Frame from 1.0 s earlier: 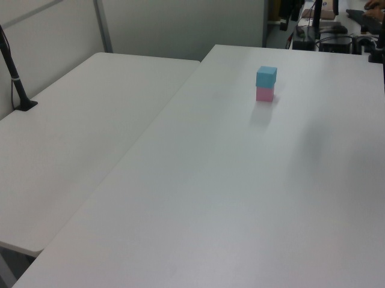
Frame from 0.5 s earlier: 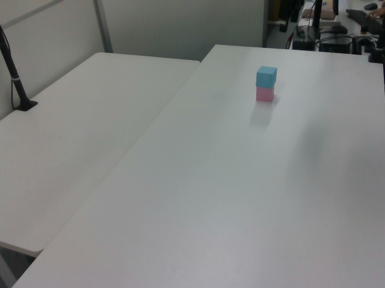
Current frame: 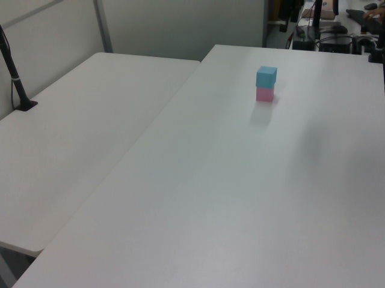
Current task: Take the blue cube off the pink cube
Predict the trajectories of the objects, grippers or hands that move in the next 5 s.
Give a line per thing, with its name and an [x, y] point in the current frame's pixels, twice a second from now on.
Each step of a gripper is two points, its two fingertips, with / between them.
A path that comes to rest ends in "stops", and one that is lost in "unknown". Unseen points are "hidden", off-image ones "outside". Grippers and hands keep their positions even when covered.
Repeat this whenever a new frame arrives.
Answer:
blue cube: [266, 77] [266, 77] [266, 77] [266, 77] [266, 77] [266, 78] [266, 76] [258, 81] [245, 100] [235, 118] [227, 122]
gripper: [294, 22]/[283, 32] [297, 21]/[288, 30] [293, 31]/[290, 42] [282, 42]/[278, 53] [274, 59]/[267, 70] [272, 68]/[266, 78] [269, 71]/[265, 77] [262, 71]/[257, 77] [249, 94]/[243, 100] [239, 111]/[234, 118] [230, 116]/[224, 123]

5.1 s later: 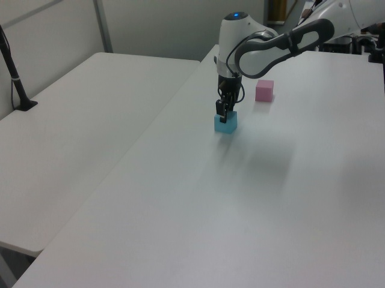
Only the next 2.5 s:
gripper: [230, 116]/[224, 123] [232, 111]/[222, 124] [235, 80]/[223, 91] [267, 40]/[255, 51] [298, 23]/[284, 33] [300, 20]/[291, 30]

